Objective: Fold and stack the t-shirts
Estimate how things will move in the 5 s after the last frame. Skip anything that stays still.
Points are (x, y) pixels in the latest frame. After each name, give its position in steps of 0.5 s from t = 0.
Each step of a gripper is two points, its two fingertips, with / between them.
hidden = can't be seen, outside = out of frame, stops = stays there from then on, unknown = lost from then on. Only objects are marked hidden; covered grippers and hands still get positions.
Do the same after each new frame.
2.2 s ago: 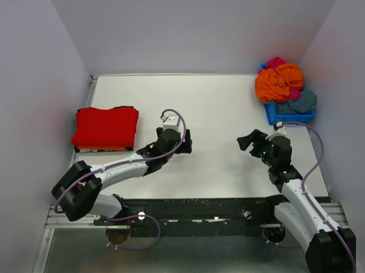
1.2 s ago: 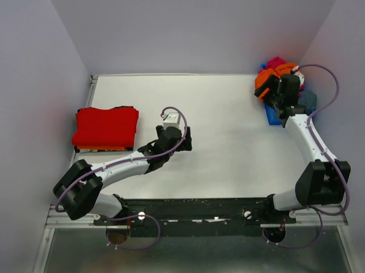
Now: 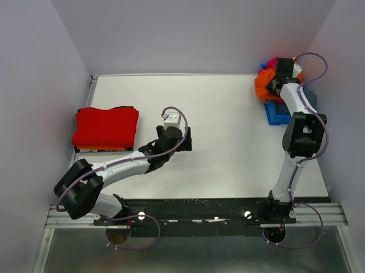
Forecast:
orange t-shirt: (277, 82) (279, 79) (245, 111) (222, 135) (221, 140) (220, 134) (206, 99) (198, 109) (195, 143) stops
robot's left gripper: (173, 138)/(190, 139) (172, 136)/(189, 138) (172, 136)/(189, 137) (172, 137)/(190, 139) (185, 142)/(198, 145) (193, 143)/(193, 143) (164, 81)/(164, 81) (149, 73)/(149, 73) (166, 92)/(182, 88) (154, 124)/(167, 119) (137, 133)/(150, 124)
robot's right gripper: (270, 91)/(270, 91) (276, 64)/(276, 64) (260, 48)/(260, 48) (238, 120)/(238, 120) (253, 129)/(253, 129) (254, 128)/(254, 128) (268, 61)/(268, 61) (263, 91)/(263, 91) (238, 109)/(252, 115) (209, 144)/(217, 144) (173, 160)/(180, 157)

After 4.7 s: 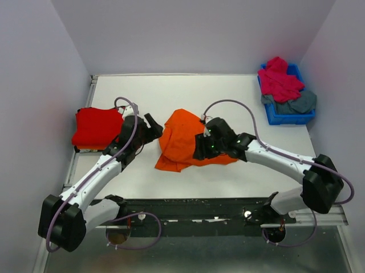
orange t-shirt: (195, 144) (195, 144) (195, 144) (195, 144) (196, 144) (196, 144) (196, 144) (196, 144) (196, 144) (197, 144) (206, 137)
robot's left gripper: (148, 133)/(161, 127) (130, 135)/(142, 124) (126, 135)/(139, 123) (128, 136)/(141, 123) (137, 134)/(151, 124) (151, 135)/(165, 128) (156, 138)/(170, 131) (157, 138)/(170, 132) (157, 138)/(171, 132) (157, 138)/(171, 132) (160, 140)/(174, 135)
robot's right gripper: (194, 156)/(202, 154) (165, 161)/(171, 158) (160, 161)/(166, 158) (168, 161)/(168, 161) (193, 146)/(193, 146) (245, 129)/(245, 129) (228, 141)/(235, 142) (223, 144)/(232, 145) (225, 139)/(234, 140) (228, 141)/(228, 141) (244, 117)/(244, 117)

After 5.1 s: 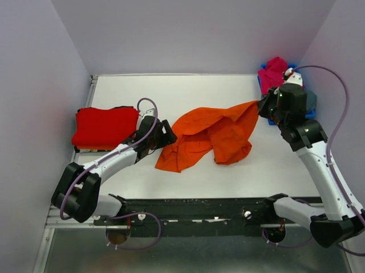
orange t-shirt: (209, 135) (212, 137) (212, 138) (208, 134) (215, 109) (221, 98) (201, 118) (217, 56) (209, 90) (211, 127) (214, 125)
robot's left gripper: (163, 142)/(176, 137) (160, 145)/(170, 142) (167, 150)/(170, 148) (171, 132)/(171, 132) (146, 63)/(146, 63) (118, 57)/(118, 57) (135, 58)/(135, 58) (124, 17)/(124, 17) (155, 120)/(155, 120) (152, 147)/(152, 147) (153, 138)/(153, 138)
robot's right gripper: (260, 103)/(260, 103) (265, 106)/(265, 106) (263, 108)/(263, 108) (259, 104)/(259, 104) (292, 55)/(292, 55) (333, 77)/(333, 77) (277, 49)/(277, 49) (308, 18)/(308, 18) (267, 113)/(267, 113) (267, 147)/(267, 147) (263, 140)/(263, 140)

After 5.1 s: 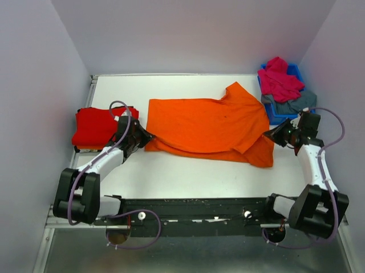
robot's left gripper: (154, 136)/(154, 136) (153, 129)/(153, 129) (150, 128)/(150, 128) (148, 127)/(155, 120) (154, 133)/(161, 128) (153, 140)/(160, 135) (153, 141)/(160, 136) (151, 141)/(158, 136) (151, 141)/(158, 136) stops
robot's right gripper: (265, 133)/(265, 133) (259, 119)/(259, 119) (259, 111)/(259, 111) (252, 114)/(261, 121) (256, 133)/(264, 138) (258, 138)/(258, 138) (259, 125)/(263, 128) (260, 137)/(267, 141) (267, 141)/(267, 141) (271, 133)/(276, 136) (261, 148)/(261, 148)

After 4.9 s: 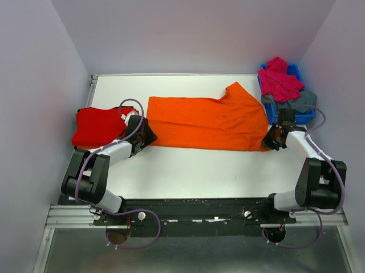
orange t-shirt: (213, 121) (213, 121) (213, 121) (213, 121) (213, 121) (213, 121) (213, 121) (213, 119) (213, 115) (212, 113) (213, 108)
robot's left gripper: (148, 141)/(156, 136) (148, 141)/(155, 136) (148, 141)/(156, 136) (148, 143)/(155, 138) (142, 153)/(148, 147) (143, 151)/(148, 145) (145, 144)/(147, 141) (146, 136)/(146, 136) (139, 129)/(139, 129) (126, 77)/(126, 77) (119, 63)/(119, 63)
robot's right gripper: (263, 145)/(263, 145) (268, 148)/(269, 149) (268, 147)/(272, 151) (269, 149)/(269, 149) (271, 145)/(271, 145) (270, 144)/(270, 144) (270, 143)/(270, 143) (272, 138)/(272, 138) (275, 135)/(275, 135) (303, 82)/(303, 82) (303, 66)/(303, 66)

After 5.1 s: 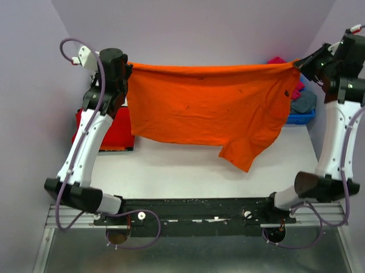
orange t-shirt: (214, 106) (212, 64) (207, 117) (206, 136) (206, 140) stops
robot's left gripper: (122, 63)/(122, 63) (124, 50)/(124, 50) (137, 132)/(137, 132) (134, 155)/(134, 155) (131, 156)/(140, 148) (139, 126)/(150, 121) (139, 112)/(148, 107) (141, 114)/(149, 111) (141, 114)/(147, 110) (141, 114)/(148, 110) (141, 110)/(147, 107)
robot's right gripper: (296, 63)/(296, 63) (291, 50)/(291, 50) (269, 122)/(269, 122) (268, 159)/(268, 159) (266, 153)/(271, 160) (254, 116)/(261, 120) (249, 98)/(255, 100) (244, 99)/(250, 102) (238, 100)/(246, 103) (238, 97)/(244, 100) (238, 101)/(245, 104)

